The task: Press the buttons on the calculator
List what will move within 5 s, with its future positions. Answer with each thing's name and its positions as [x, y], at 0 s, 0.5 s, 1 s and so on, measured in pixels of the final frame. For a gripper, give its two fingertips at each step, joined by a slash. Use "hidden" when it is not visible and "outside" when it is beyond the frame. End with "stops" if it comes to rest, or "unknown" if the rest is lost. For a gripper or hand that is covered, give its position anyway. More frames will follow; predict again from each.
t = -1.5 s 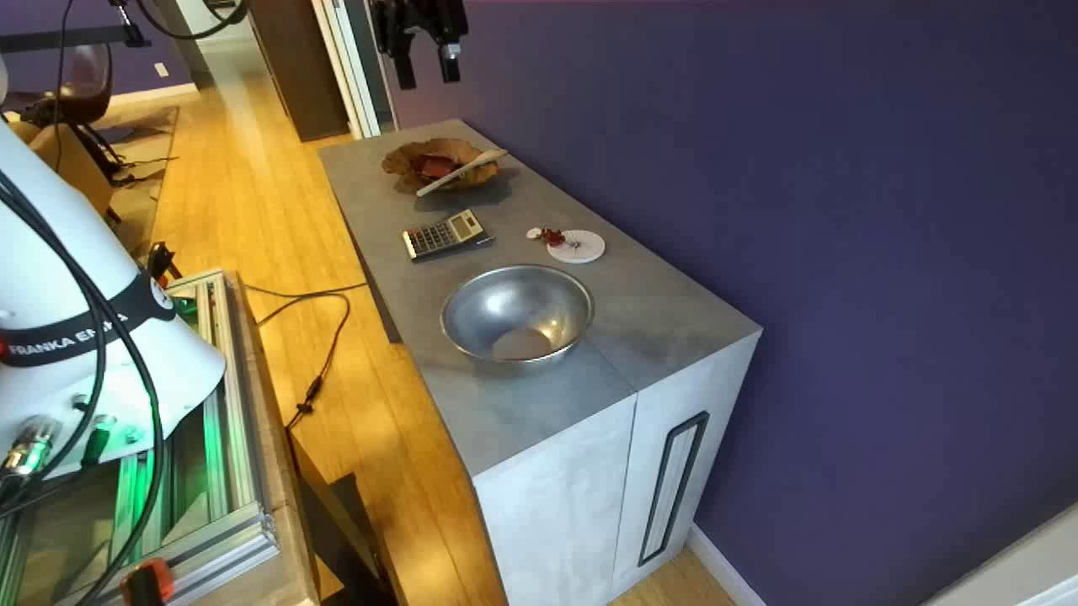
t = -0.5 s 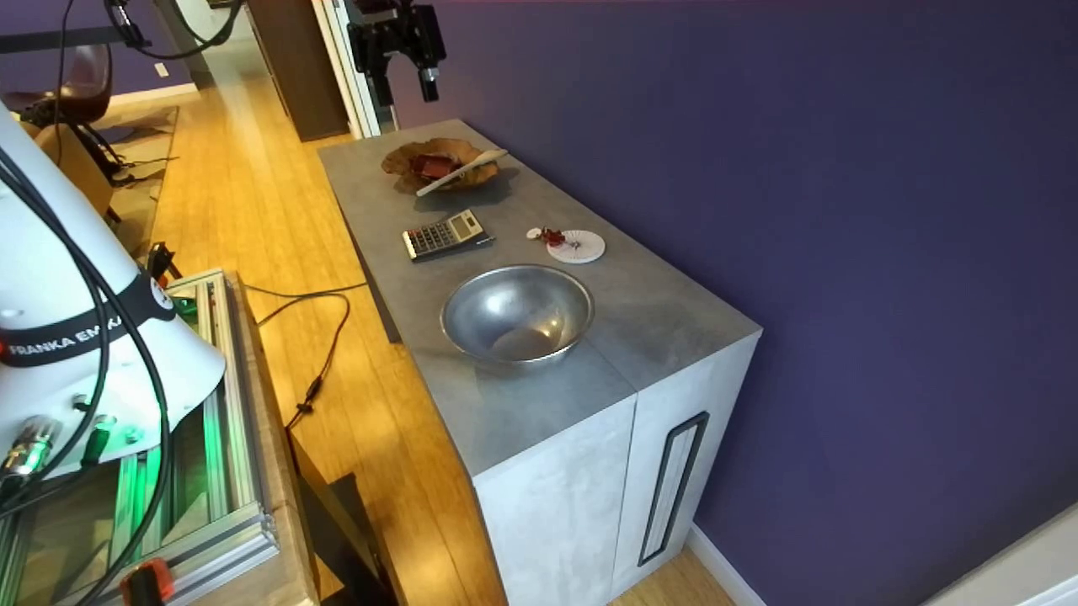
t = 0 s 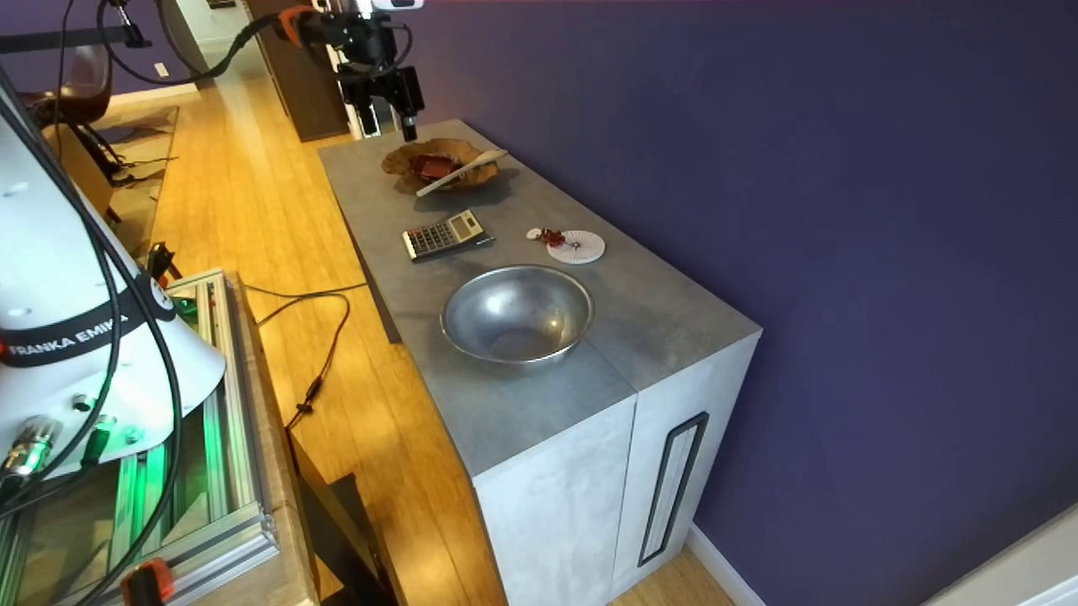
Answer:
gripper: [411, 139]/[374, 133] [403, 189]/[378, 175] [402, 191]/[377, 177] [393, 201]/[380, 191] [391, 204]/[391, 204] [404, 215]/[404, 215] [413, 224]/[413, 224] [417, 231]/[417, 231] stops

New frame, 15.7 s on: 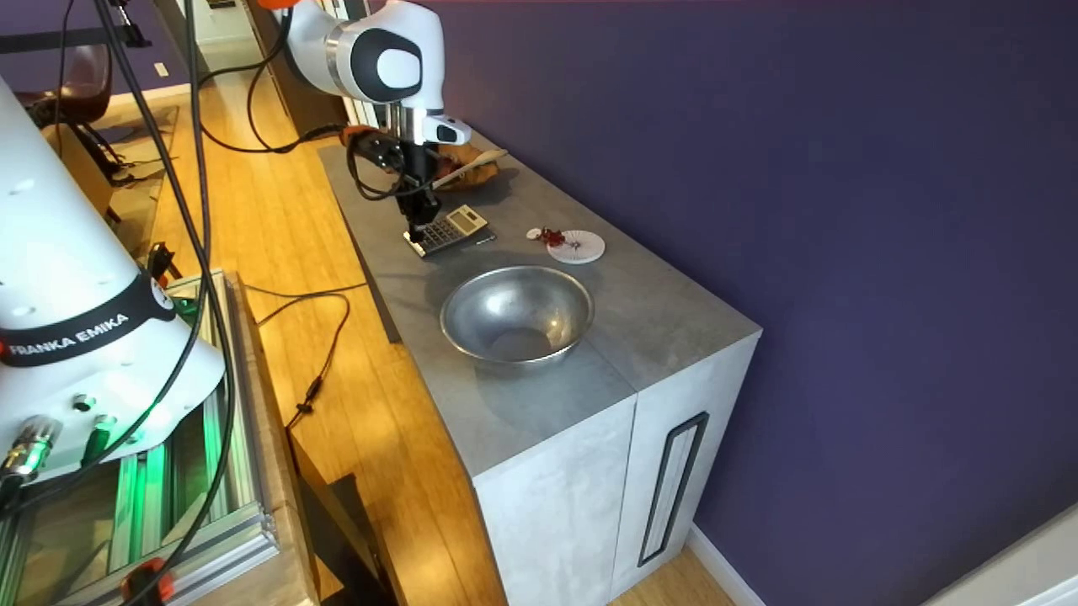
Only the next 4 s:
gripper: [418, 242]/[418, 241] [417, 242]/[416, 242] [418, 244]/[418, 244] [420, 244]/[420, 244] [420, 244]/[420, 244] [420, 245]/[420, 244] [421, 242]/[421, 242] [424, 215]/[420, 212] [422, 194]/[403, 184]

